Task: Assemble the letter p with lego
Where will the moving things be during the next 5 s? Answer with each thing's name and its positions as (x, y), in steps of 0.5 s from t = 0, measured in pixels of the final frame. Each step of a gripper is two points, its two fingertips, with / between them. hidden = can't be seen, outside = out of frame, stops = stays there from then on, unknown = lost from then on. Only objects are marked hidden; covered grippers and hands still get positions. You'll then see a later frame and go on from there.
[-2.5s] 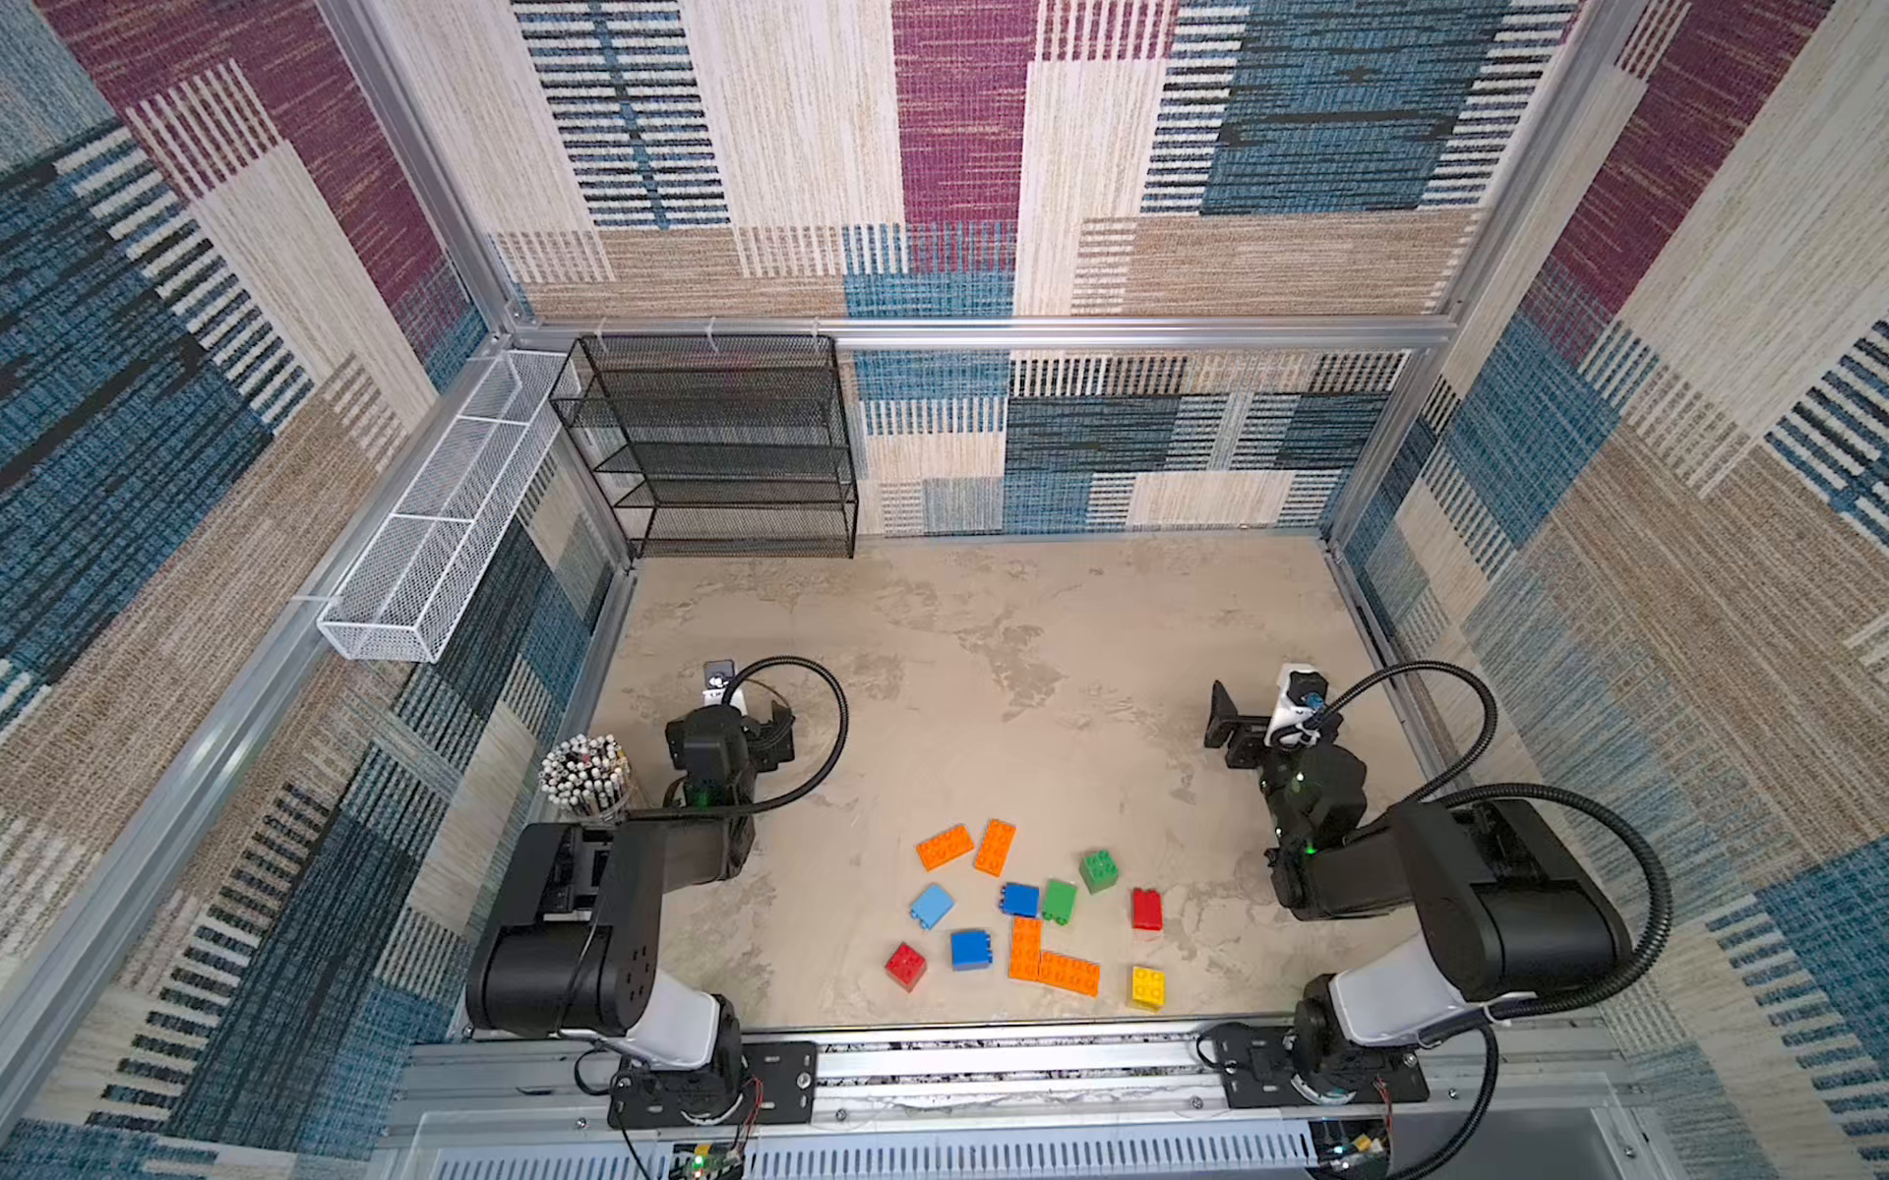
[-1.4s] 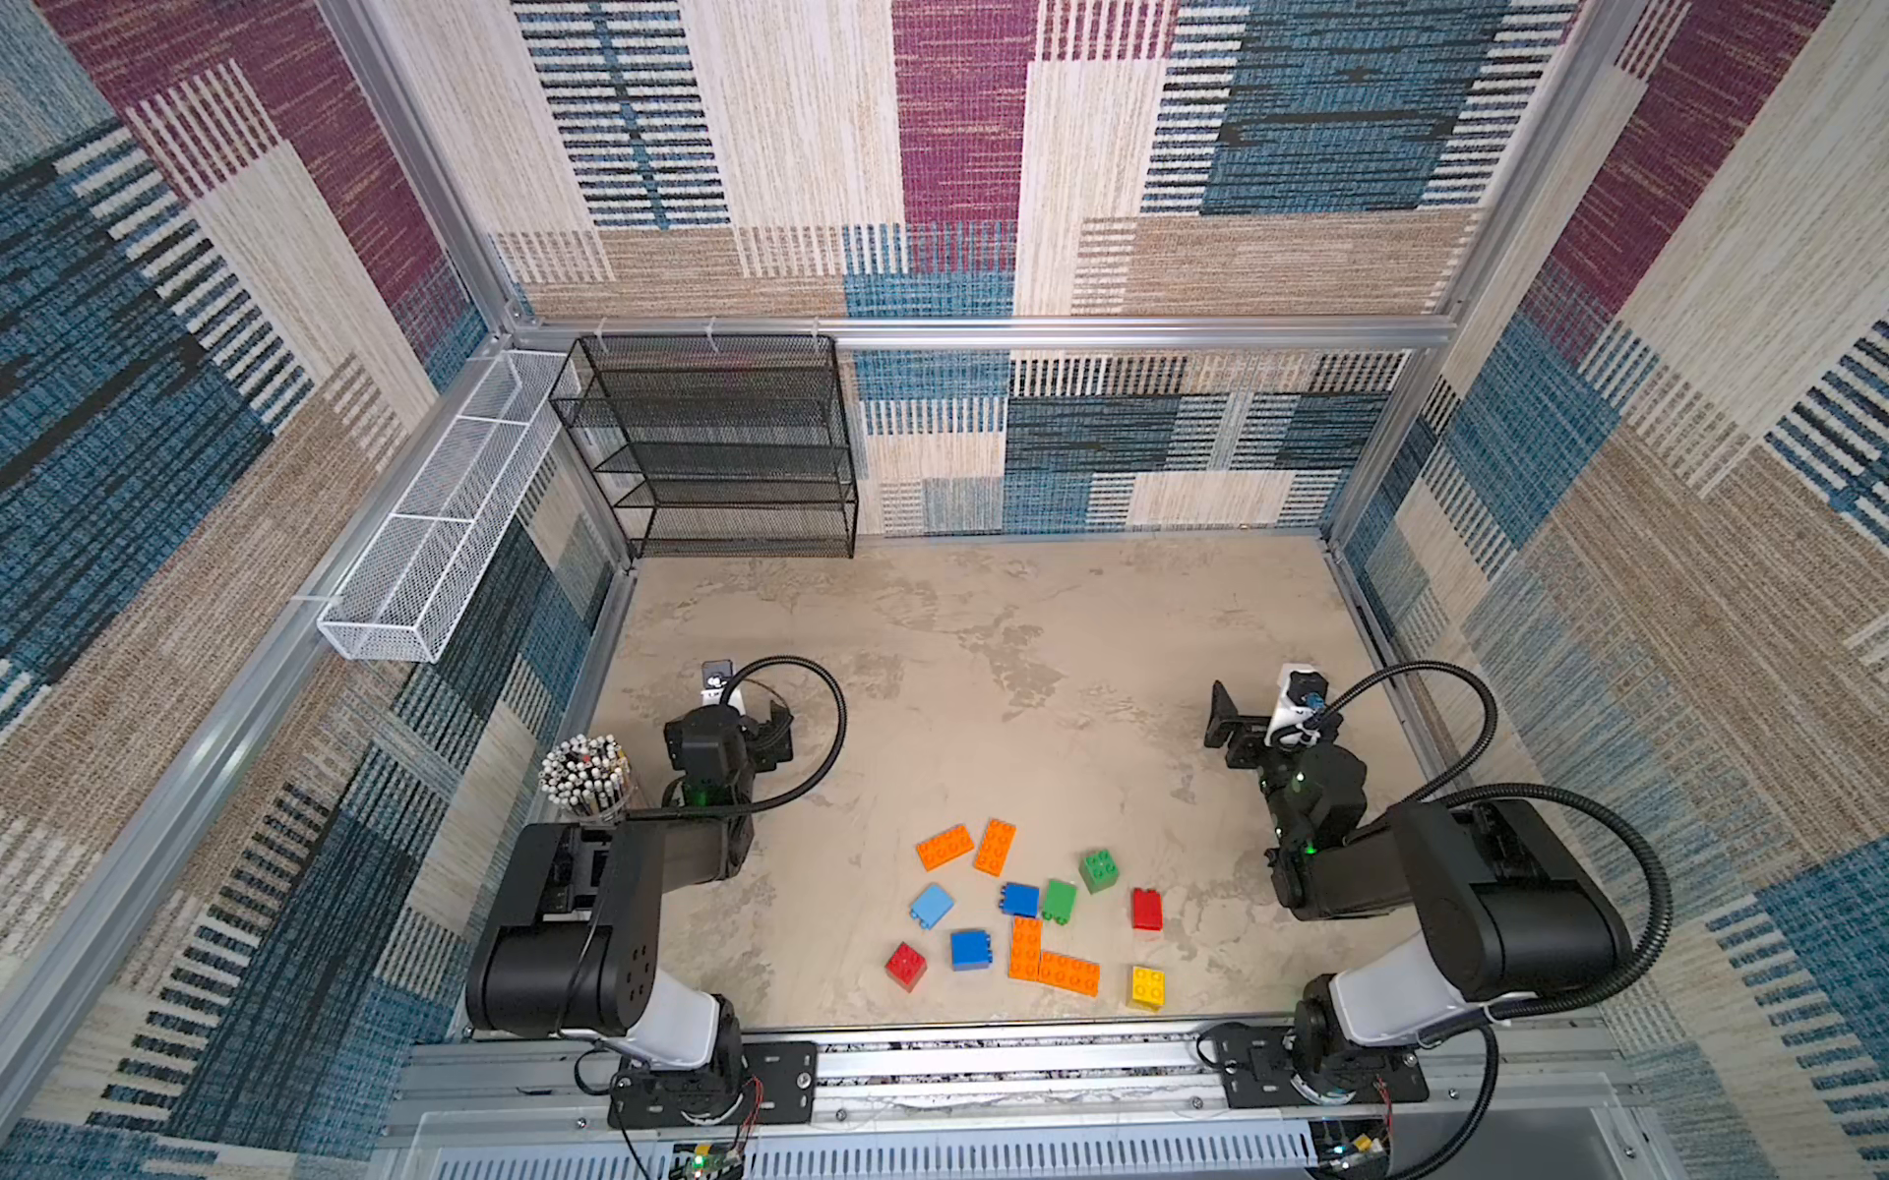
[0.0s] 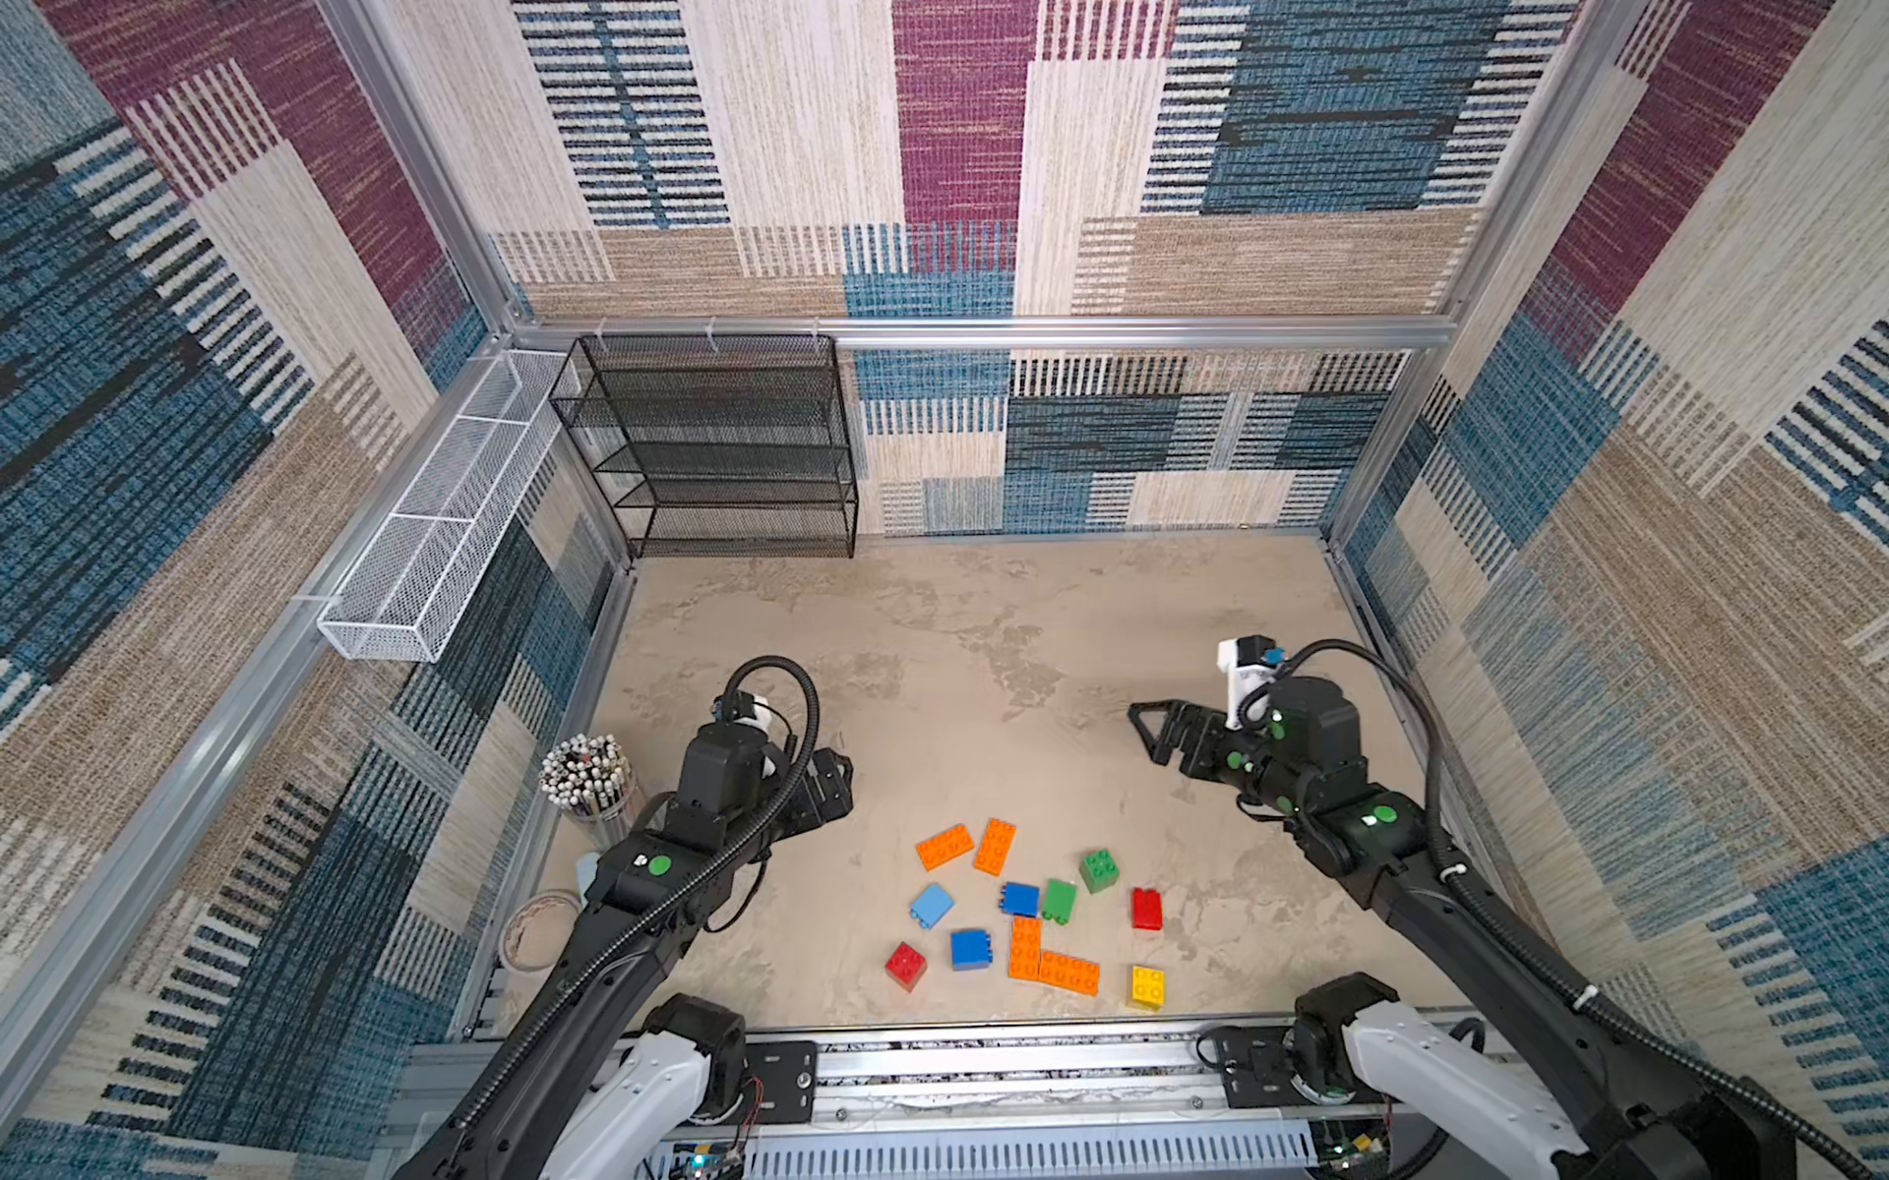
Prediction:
long orange lego brick: (995, 847) (995, 847) (994, 847) (994, 846) (1003, 844) hidden hidden hidden (977, 720) stops
robot's left gripper: (776, 789)/(849, 765) (731, 810)/(808, 781) (719, 820)/(797, 790) (718, 825)/(796, 794) (714, 824)/(792, 793) (713, 824)/(791, 793) (711, 828)/(790, 796) stops
robot's right gripper: (1129, 712)/(1184, 724) (1003, 820)/(1054, 830) (985, 845)/(1024, 852) (978, 832)/(1010, 837) (995, 834)/(1032, 834) (1007, 840)/(1029, 838) (1003, 777)/(1021, 763) (961, 721)/(972, 702) (973, 739)/(992, 702) (989, 730)/(1011, 694) (992, 713)/(1018, 676)

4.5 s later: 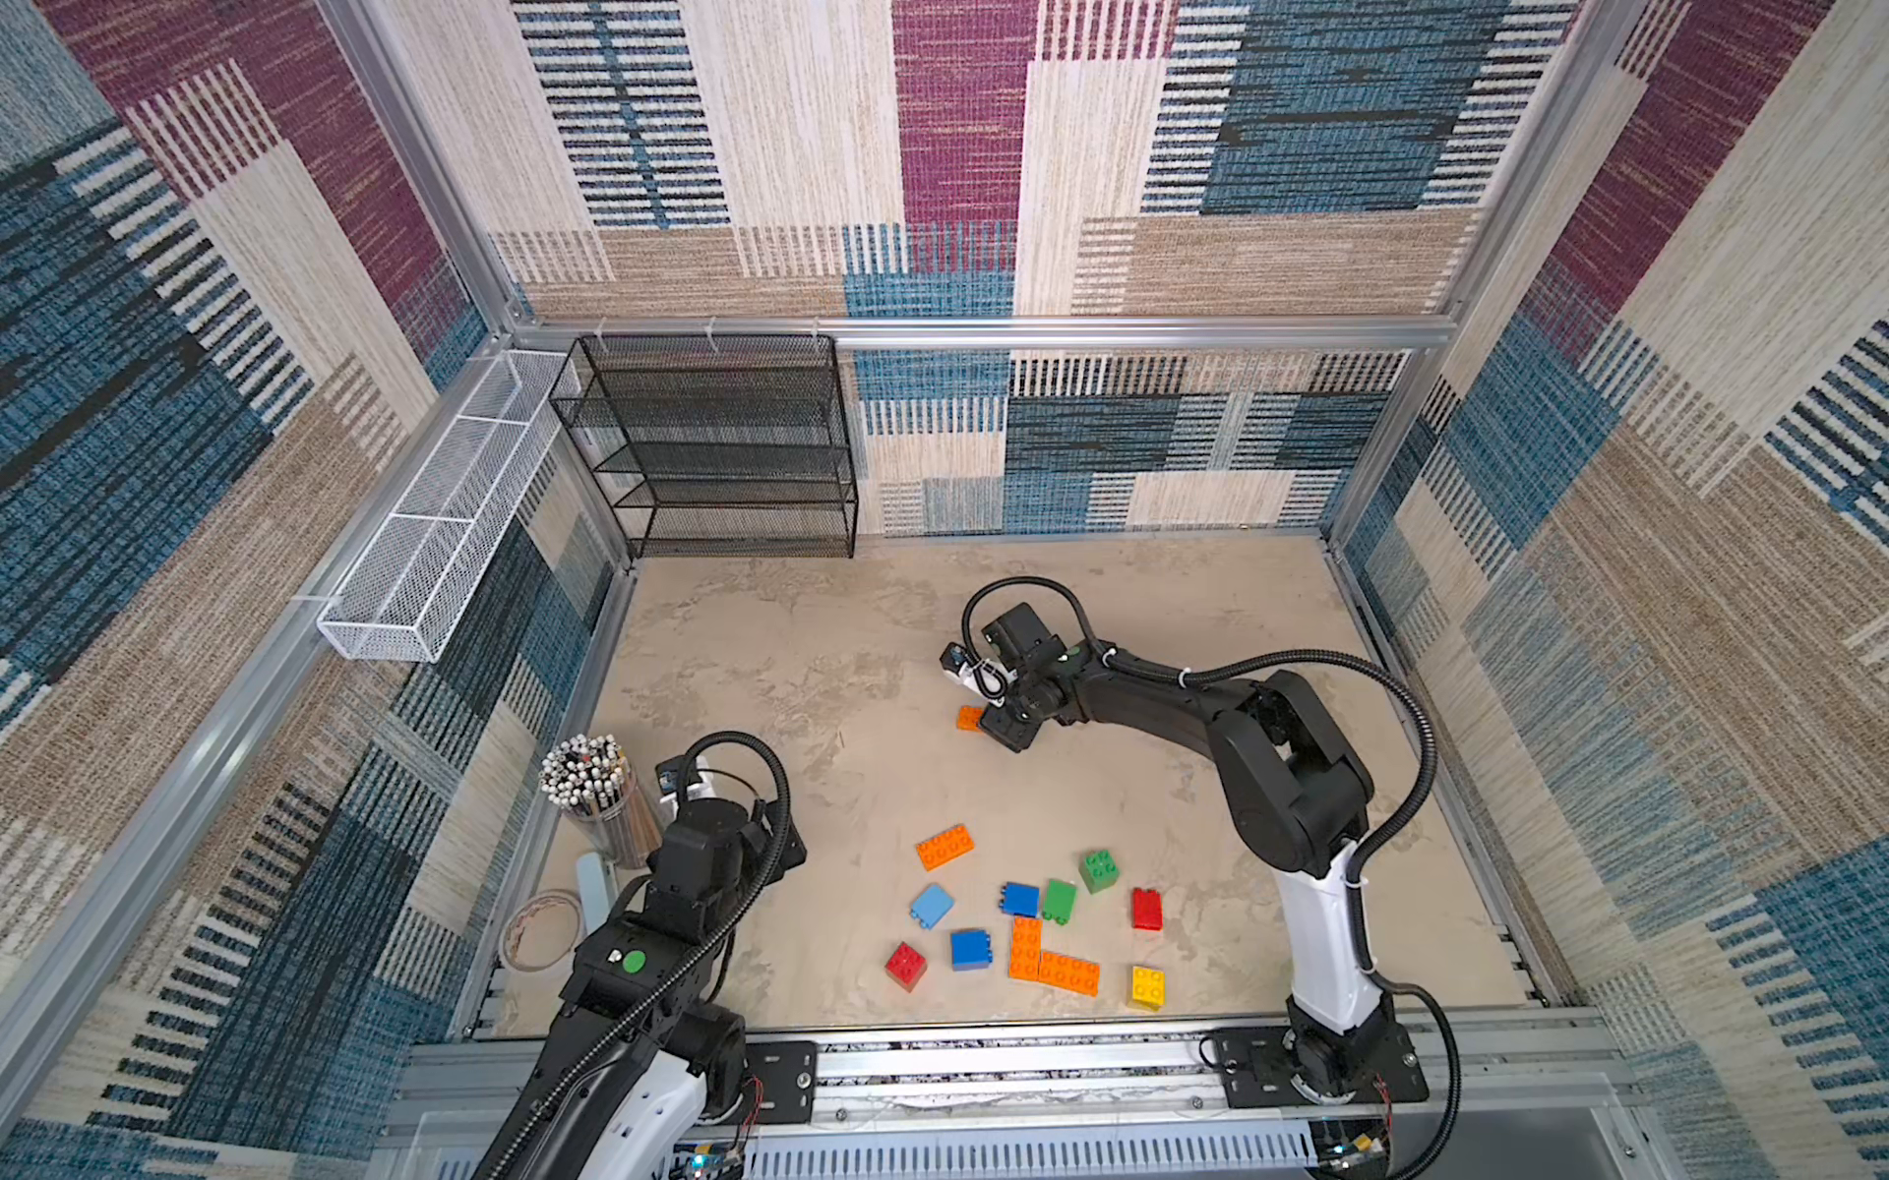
small red lego brick: (1145, 909) (1145, 909) (1145, 909) hidden hidden hidden hidden (1059, 769) (1002, 759) (972, 774) (963, 780)
robot's left gripper: (706, 838)/(785, 806) (711, 839)/(790, 808) (737, 840)/(814, 813) (740, 839)/(816, 812) (740, 839)/(815, 812) (739, 839)/(815, 812) (743, 840)/(819, 814) (832, 778)/(894, 755) (895, 789)/(946, 779) (925, 790)/(958, 785) (940, 791)/(962, 787)
robot's right gripper: (989, 730)/(1011, 694) (992, 713)/(1018, 676) (1012, 778)/(1051, 755) (1081, 872)/(1121, 870) (1127, 927)/(1168, 935) (1129, 912)/(1169, 921) (1125, 888)/(1153, 893) (1041, 769)/(1066, 760) (989, 774)/(1008, 755) (961, 793)/(978, 770) (947, 800)/(963, 776)

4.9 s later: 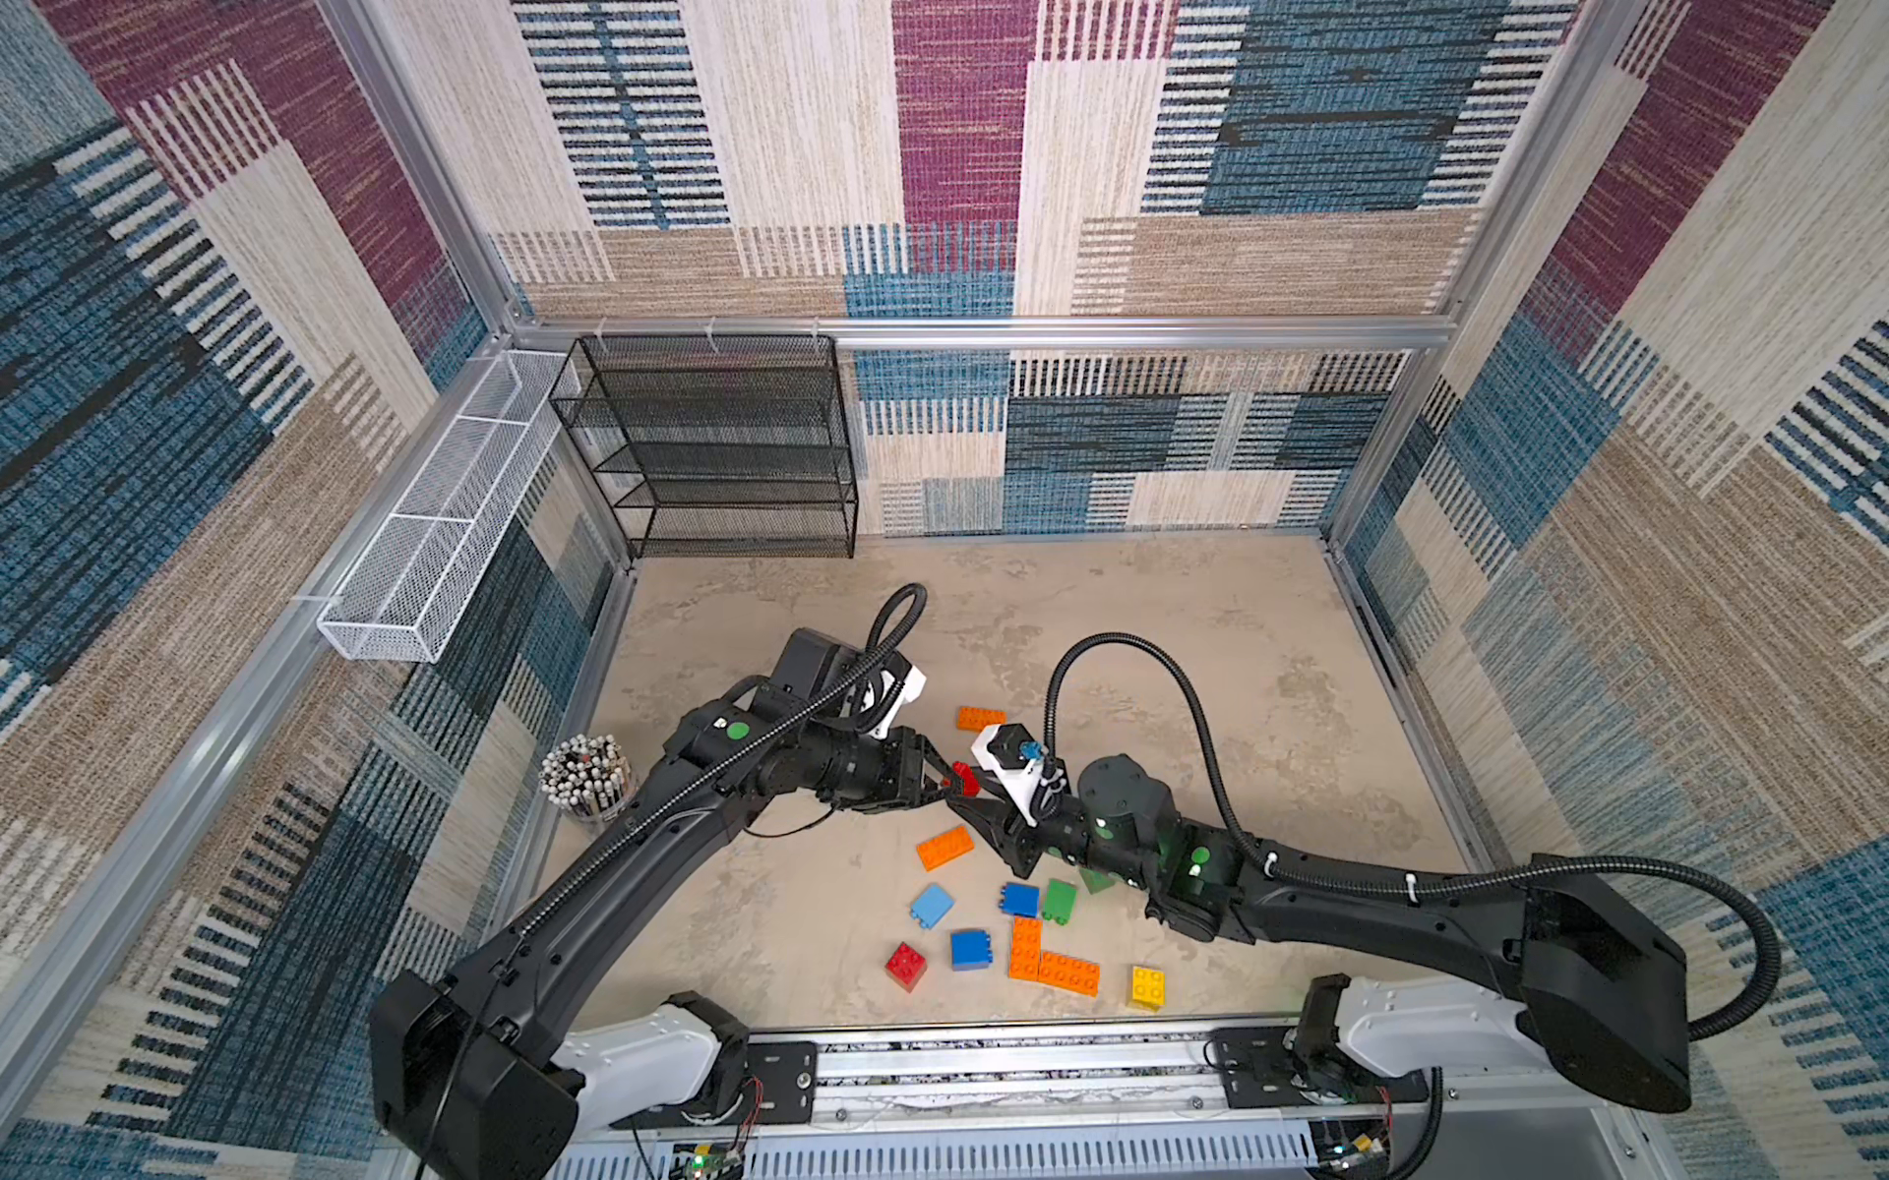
robot's left gripper: (937, 790)/(962, 787) (941, 794)/(960, 791) (939, 787)/(948, 786) (938, 731)/(949, 730) (961, 698)/(971, 698) (960, 700)/(970, 700) (961, 703)/(971, 703) (963, 701)/(973, 701) (962, 708)/(972, 709) (957, 717)/(967, 717) (950, 730)/(961, 728)
robot's right gripper: (949, 800)/(966, 776) (940, 805)/(956, 781) (941, 809)/(968, 770) (1044, 755)/(1112, 735) (1091, 773)/(1164, 769) stops

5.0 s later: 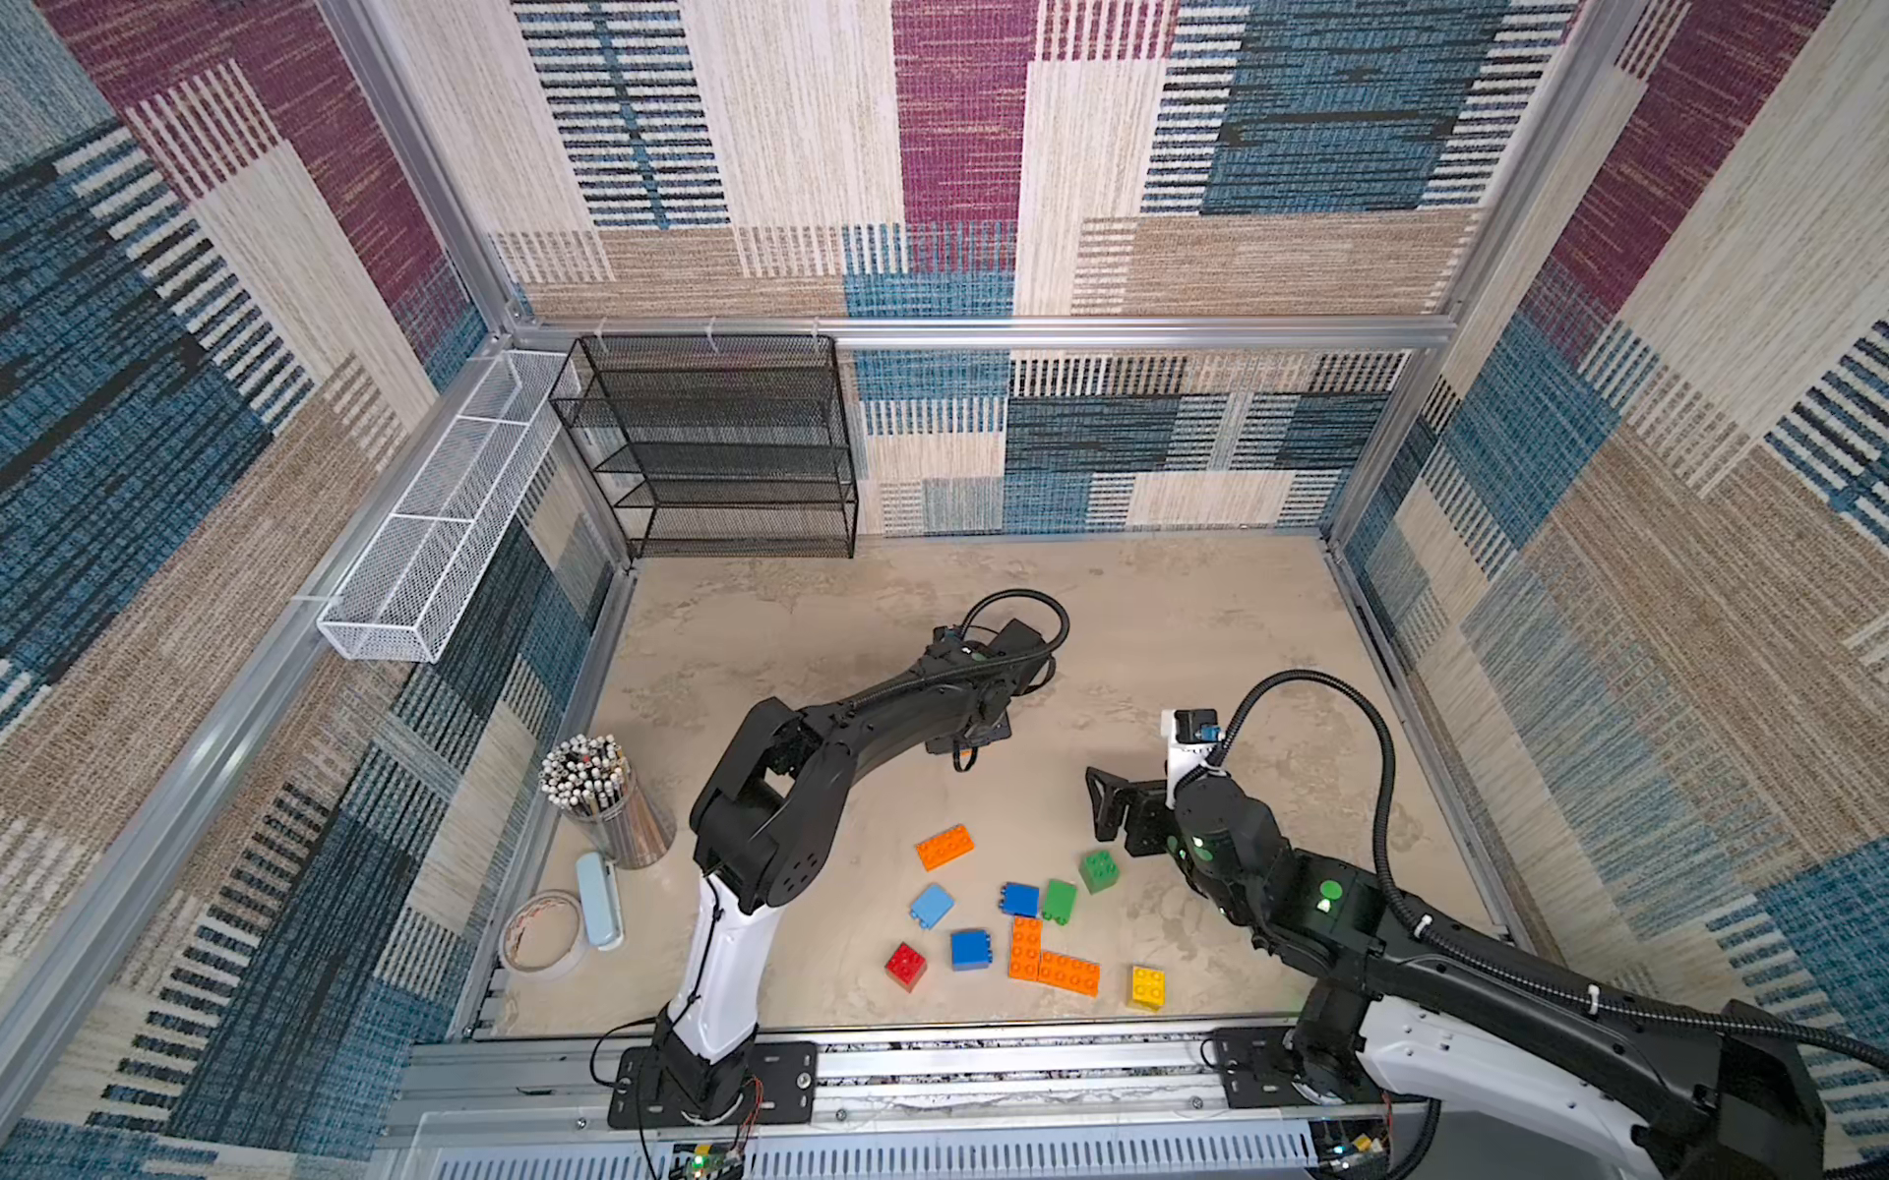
robot's left gripper: (950, 730)/(961, 728) (954, 732)/(964, 729) (901, 736)/(912, 732) (856, 756)/(867, 752) (868, 749)/(878, 745) (910, 729)/(920, 726) (940, 732)/(950, 730) stops
robot's right gripper: (1089, 772)/(1165, 766) (1090, 778)/(1165, 773) (1047, 750)/(1121, 736) (981, 759)/(1045, 732) (962, 752)/(1024, 725) (984, 740)/(1051, 715) (1050, 748)/(1124, 731) (1058, 746)/(1131, 730) (1057, 745)/(1131, 729) (1060, 738)/(1134, 722) (1072, 741)/(1147, 731)

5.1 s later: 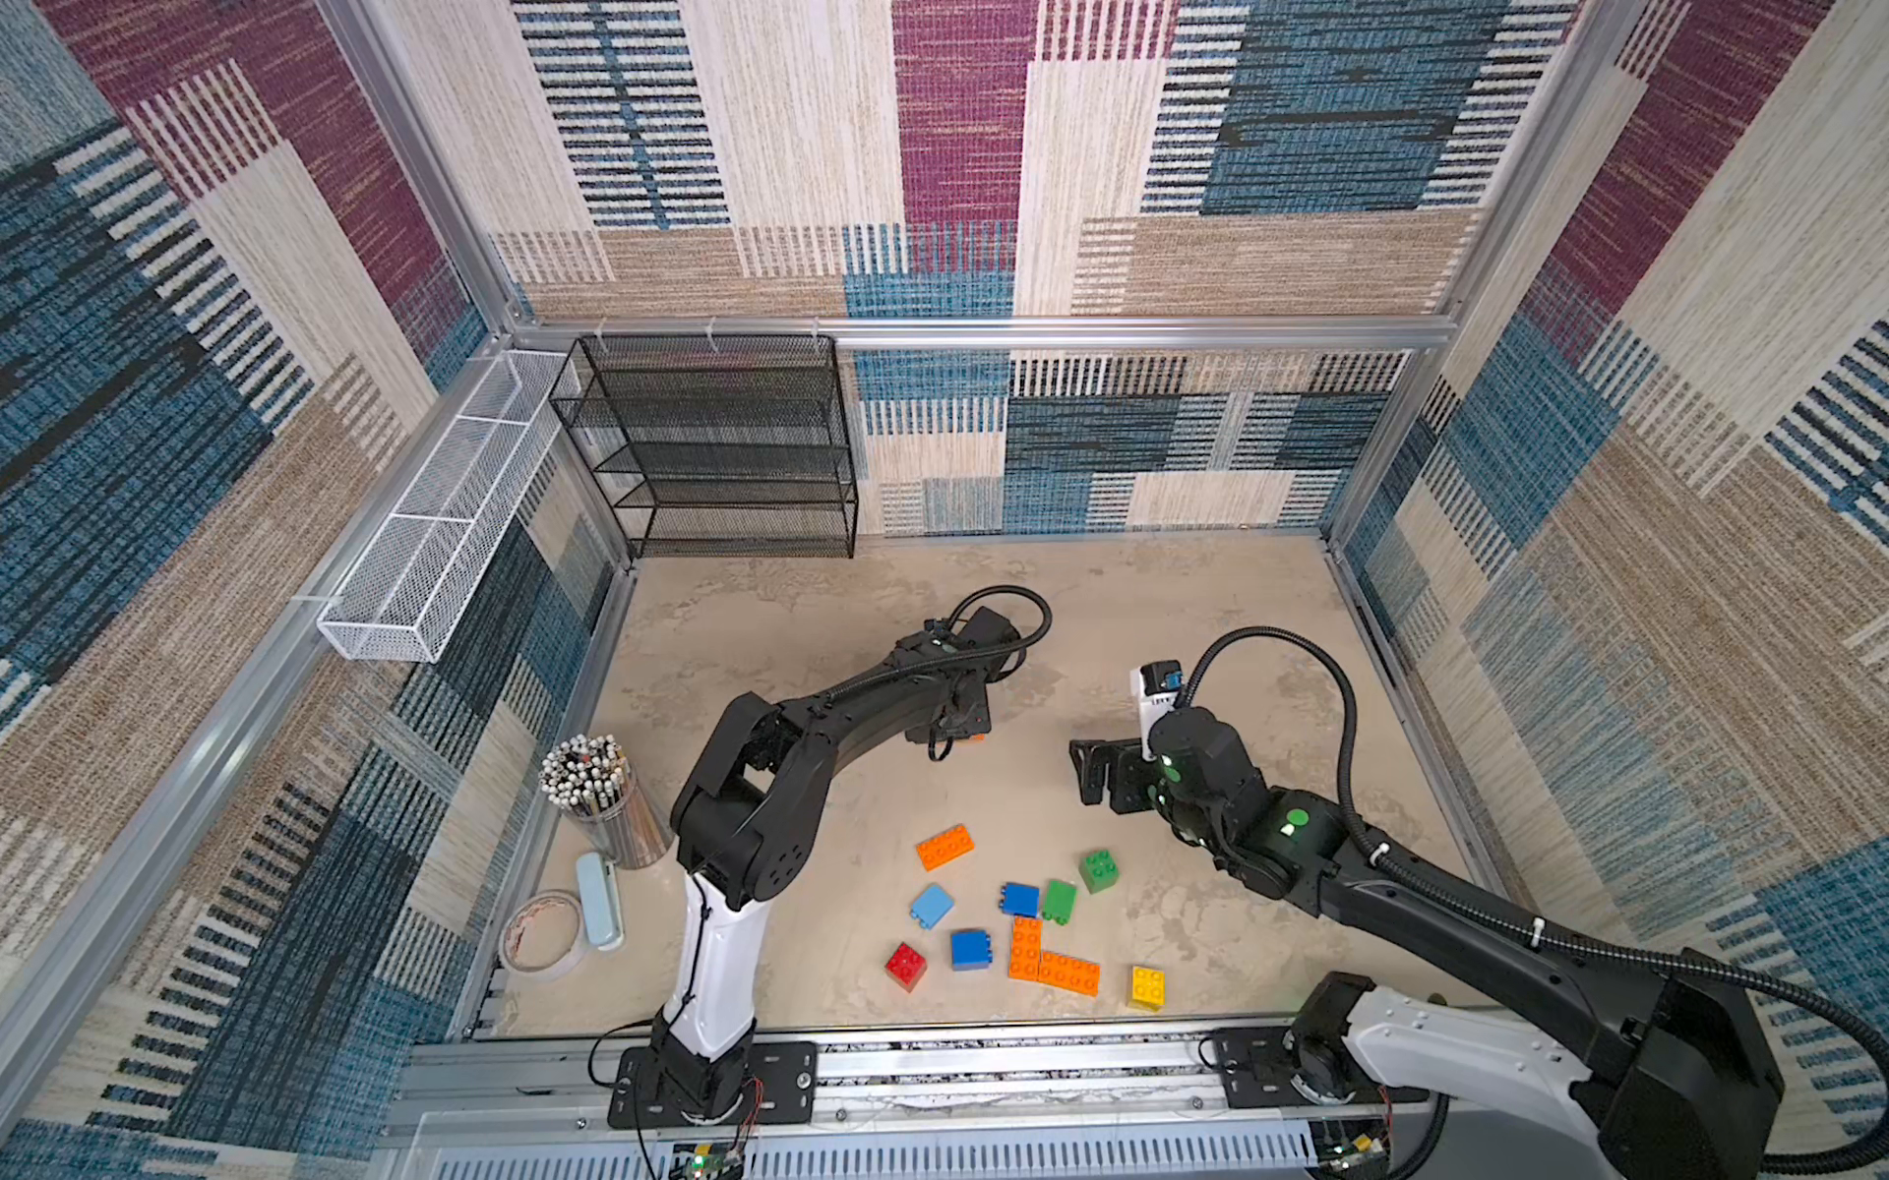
long orange lego brick: (962, 729) (955, 758) stops
robot's left gripper: (937, 727)/(948, 726) (926, 751)/(936, 750) (909, 748)/(948, 745) (869, 768)/(928, 764) (860, 770)/(923, 766) (859, 771)/(923, 767) (859, 769)/(926, 766) (858, 767)/(927, 763) (857, 768)/(927, 765) (857, 768)/(927, 765) (874, 764)/(942, 762)
robot's right gripper: (1072, 747)/(1147, 738) (1068, 794)/(1131, 789) (1049, 880)/(1103, 882) (1042, 930)/(1085, 935) (1024, 908)/(1063, 912) (1030, 893)/(1074, 899) (1038, 882)/(1081, 888) (1034, 874)/(1081, 880) (1028, 863)/(1072, 867) (1038, 858)/(1074, 860) (1046, 856)/(1072, 855)

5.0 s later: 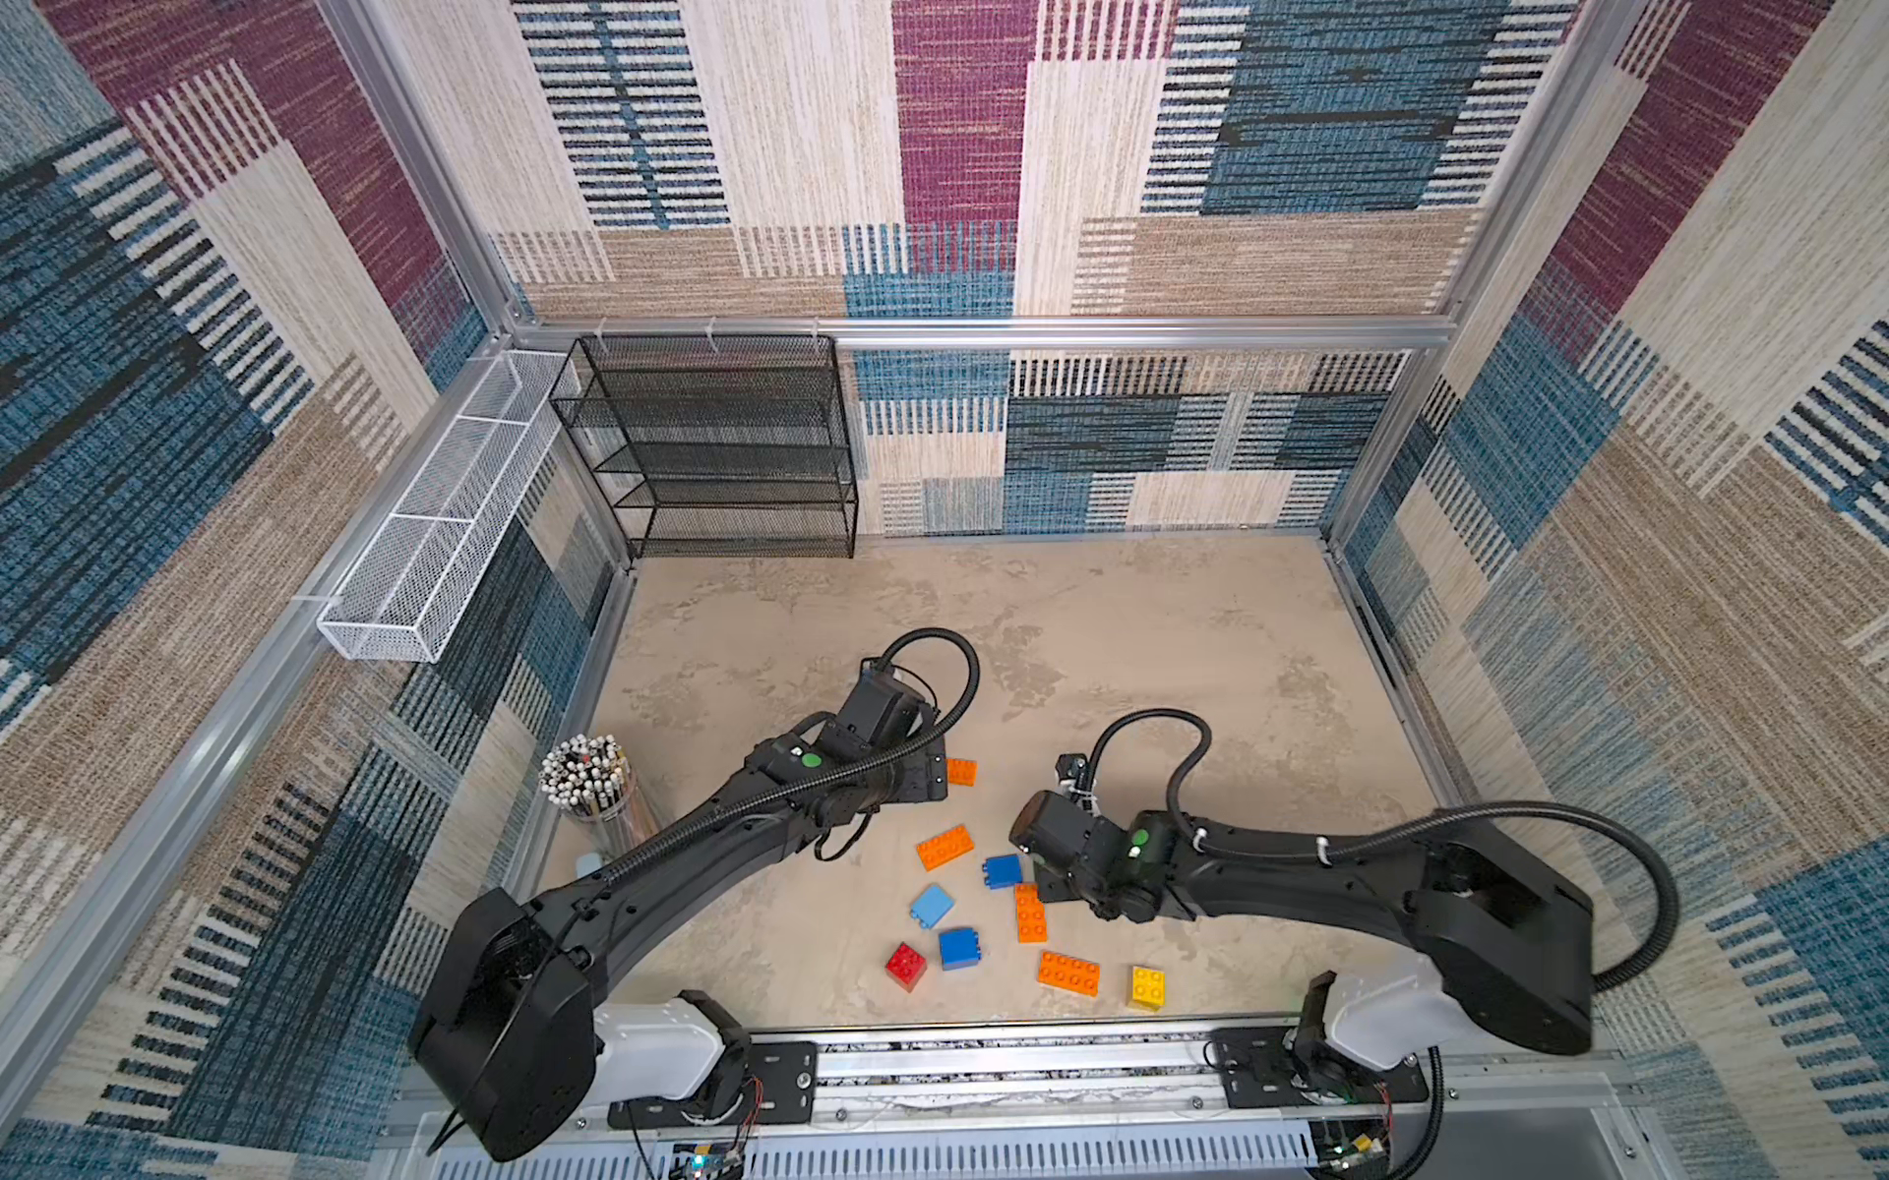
small green lego brick: hidden (1024, 779) (1003, 770) (995, 782) (989, 763) (983, 744) (977, 726) (995, 743) (1003, 752) (1006, 750) (989, 676)
robot's left gripper: (874, 764)/(942, 762) (941, 775)/(993, 780) (959, 782)/(1003, 790) (973, 781)/(993, 784) (984, 777)/(987, 778) (955, 731)/(962, 732) (962, 722)/(968, 726) (979, 740)/(984, 746) (988, 749)/(991, 757) (995, 755)/(999, 763) (895, 710)/(949, 722)
robot's right gripper: (1047, 856)/(1072, 855) (1013, 792)/(1036, 777) (993, 787)/(1013, 767) (983, 801)/(1001, 778) (981, 802)/(1017, 762) (1000, 775)/(1025, 732) (997, 772)/(1003, 742) (1001, 763)/(1002, 745) (1009, 772)/(1007, 755) (1011, 769)/(1010, 761) (990, 687)/(1001, 685)

